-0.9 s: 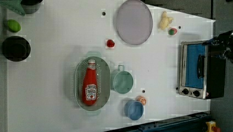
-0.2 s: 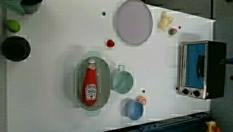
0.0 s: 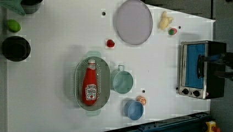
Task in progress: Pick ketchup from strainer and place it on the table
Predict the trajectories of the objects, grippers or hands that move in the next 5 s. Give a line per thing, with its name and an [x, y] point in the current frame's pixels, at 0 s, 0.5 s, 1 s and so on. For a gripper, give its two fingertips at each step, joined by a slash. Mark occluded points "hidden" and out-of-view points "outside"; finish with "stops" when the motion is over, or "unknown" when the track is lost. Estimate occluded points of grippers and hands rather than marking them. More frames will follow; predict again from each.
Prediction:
red ketchup bottle: [90, 84] [90, 84] [90, 84] [90, 84] [90, 84] [89, 84] [92, 84] [97, 85] [118, 76] [146, 61] [179, 48]
black robot gripper: [202, 59]/[214, 74] [129, 77]/[153, 80] [99, 97]/[119, 98] [84, 98]/[102, 99] [82, 96]/[98, 96] [82, 93]/[97, 93] [84, 93]/[98, 94] [87, 94]/[102, 96] [107, 84]/[124, 86] [136, 67]/[153, 71] [172, 50]/[185, 58]

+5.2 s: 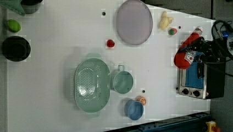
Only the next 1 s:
red ketchup bottle: [187, 49] [184, 54] [168, 61]
black robot gripper: [181, 50]/[194, 59] [177, 55]/[189, 62] [162, 62]/[172, 69]

